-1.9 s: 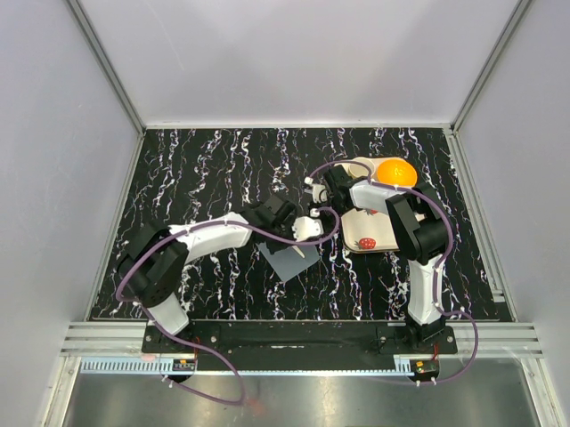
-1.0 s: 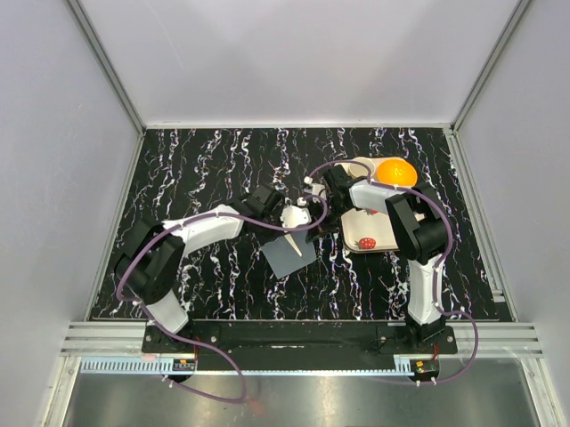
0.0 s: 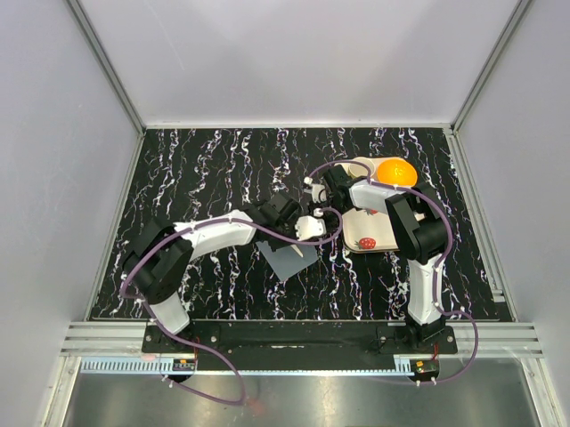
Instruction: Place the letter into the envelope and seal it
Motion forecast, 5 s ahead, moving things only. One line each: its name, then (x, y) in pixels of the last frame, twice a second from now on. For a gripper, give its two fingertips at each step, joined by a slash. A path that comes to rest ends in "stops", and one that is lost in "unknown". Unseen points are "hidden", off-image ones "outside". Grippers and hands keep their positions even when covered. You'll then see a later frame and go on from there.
green and white glue stick: hidden hidden hidden hidden hidden hidden hidden (269, 223) (261, 218) (253, 210) (256, 209)
robot's left gripper: (286, 240)/(286, 244) (274, 229)/(276, 233) (284, 245)/(285, 250) (286, 245)/(287, 250) (280, 239)/(282, 243) (275, 228)/(277, 232) (277, 235)/(279, 239) (270, 220)/(273, 222) (260, 222)/(261, 221) (258, 206)/(258, 204) (258, 204)/(259, 201)

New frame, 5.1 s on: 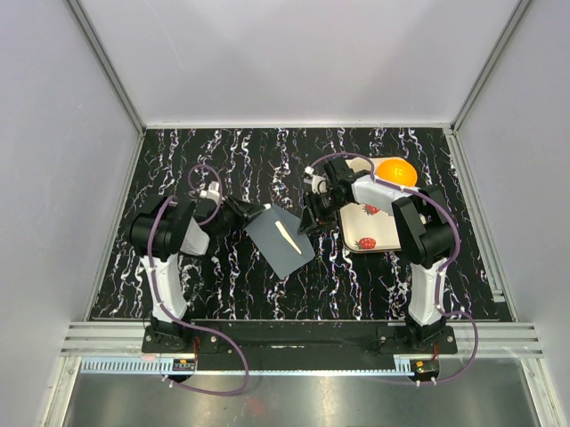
grey envelope: (281, 239) (281, 238) (279, 240) (277, 243) (276, 244) (273, 245) (270, 245) (269, 242) (276, 239) stops
green and white glue stick: (258, 210) (261, 208) (261, 208) (254, 197) (253, 199) (258, 208) (259, 205) (258, 199) (247, 184) (238, 181) (237, 182)
robot's left gripper: (262, 208)/(263, 205) (265, 206)/(265, 204) (265, 206)/(265, 204) (256, 195)/(257, 193) (256, 197)/(257, 195) (264, 207)/(265, 205) (264, 207)/(265, 204) (261, 196)/(262, 194) (248, 177)/(249, 175) (242, 179)/(243, 178) (240, 181)/(241, 180)
robot's right gripper: (299, 233)/(305, 234) (296, 236)/(303, 237) (284, 240)/(294, 240) (279, 245)/(292, 244) (279, 240)/(293, 238) (276, 241)/(290, 240) (265, 248)/(278, 247) (265, 241)/(278, 240) (274, 240)/(284, 240) (276, 239)/(276, 239) (276, 244)/(276, 244)

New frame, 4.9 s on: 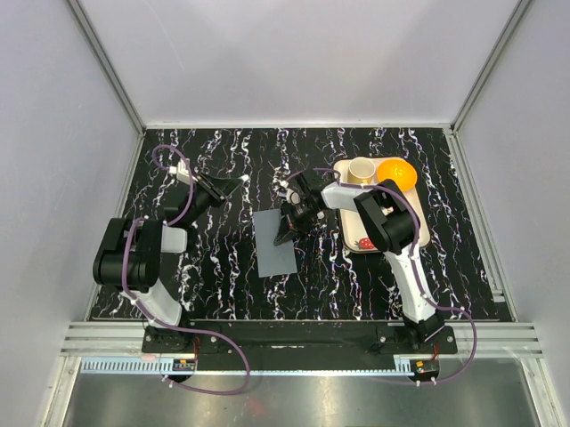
green and white glue stick: (236, 182) (239, 183) (237, 201) (239, 222) (239, 223) (249, 221) (273, 220) (280, 219) stops
robot's left gripper: (239, 181)/(241, 179) (243, 180)/(244, 180) (238, 197)/(240, 198) (241, 222)/(243, 223) (241, 224)/(243, 224) (254, 220)/(255, 219) (280, 220)/(281, 217) (294, 218)/(295, 215) (292, 219)/(294, 217) (293, 218)/(294, 216) (289, 214)/(290, 211)
robot's right gripper: (276, 244)/(276, 244) (276, 241)/(276, 241) (276, 243)/(276, 243) (275, 238)/(275, 238) (276, 241)/(276, 241) (285, 247)/(286, 247) (286, 248)/(288, 249) (287, 244)/(289, 245) (283, 250)/(283, 249) stops

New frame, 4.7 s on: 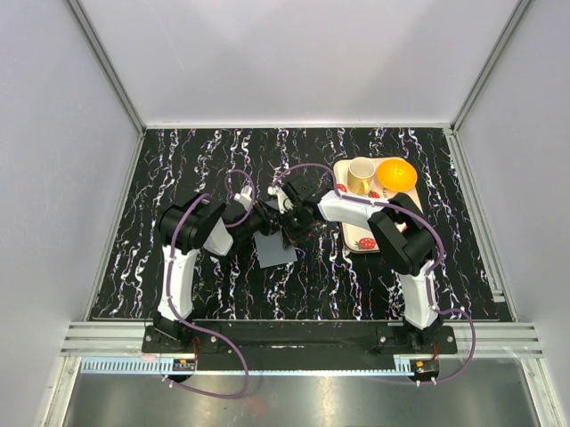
grey envelope: (273, 234) (274, 236) (276, 237) (277, 238) (277, 238) (279, 244) (282, 255) stops
green and white glue stick: (278, 220) (277, 214) hidden hidden hidden hidden hidden hidden hidden hidden (255, 194)
robot's left gripper: (292, 217)/(293, 215) (289, 213)/(290, 210) (294, 209)/(295, 207) (295, 222)/(297, 220) (294, 221)/(296, 219) (293, 219)/(295, 216) (290, 223)/(291, 220) (297, 218)/(298, 216) (304, 228)/(306, 226) (291, 214)/(292, 212) (279, 190)/(280, 188)
robot's right gripper: (286, 248)/(286, 248) (287, 249)/(287, 249) (287, 255)/(287, 255) (291, 252)/(291, 252) (292, 254)/(292, 254) (295, 256)/(295, 256) (303, 262)/(303, 262) (299, 262)/(299, 262) (299, 262)/(299, 262) (298, 262)/(298, 262) (285, 247)/(289, 243)

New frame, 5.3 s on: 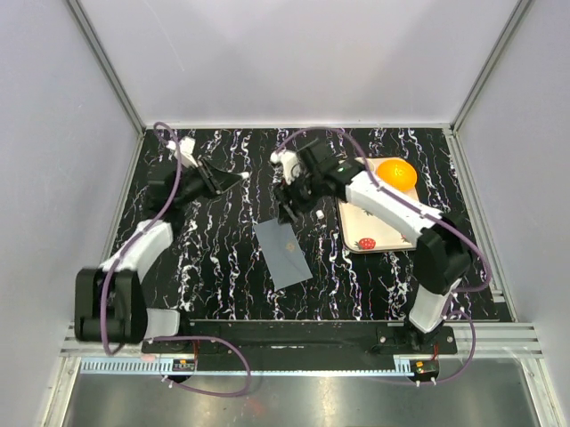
green and white glue stick: (236, 179) (225, 206) (234, 222) (244, 238) (254, 254) (259, 260) (262, 260) (268, 263) (268, 268) (273, 273) (273, 276)
robot's left gripper: (239, 177)/(241, 177) (229, 204)/(231, 207) (255, 239)/(255, 245) (266, 249)/(265, 256) (268, 252)/(267, 258) (259, 251)/(258, 264) (260, 256)/(259, 263) (263, 258)/(262, 264) (264, 264)/(263, 270) (255, 263)/(252, 278) (259, 261)/(256, 279)
robot's right gripper: (281, 222)/(293, 210) (299, 203)/(313, 192) (282, 246)/(280, 232) (270, 261)/(267, 249) (265, 261)/(265, 260) (270, 268)/(270, 267) (272, 272)/(270, 265) (266, 273)/(264, 268) (264, 274)/(263, 273) (266, 278)/(266, 277) (267, 283)/(266, 282)

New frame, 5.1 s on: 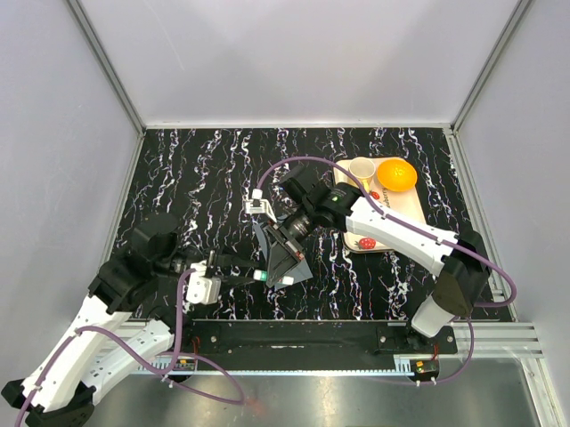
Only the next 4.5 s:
green and white glue stick: (273, 278) (272, 278) (278, 267) (279, 236) (286, 233) (290, 222) (295, 256) (289, 265) (286, 269) (285, 273)
robot's left gripper: (259, 265)/(256, 279) (260, 273)/(259, 277) (265, 264)/(265, 268) (273, 235)/(274, 235) (274, 241)/(275, 239) (243, 222)/(249, 218) (245, 238)/(246, 266) (272, 259)/(266, 281) (276, 266)/(274, 274) (276, 270)/(274, 276)
robot's right gripper: (267, 284)/(266, 283) (265, 283)/(265, 282) (270, 271)/(270, 269) (281, 238)/(281, 233) (280, 235)/(279, 232) (295, 206)/(295, 201) (287, 264)/(287, 262) (282, 270)/(281, 269) (280, 274)/(279, 273) (279, 278)/(278, 277)

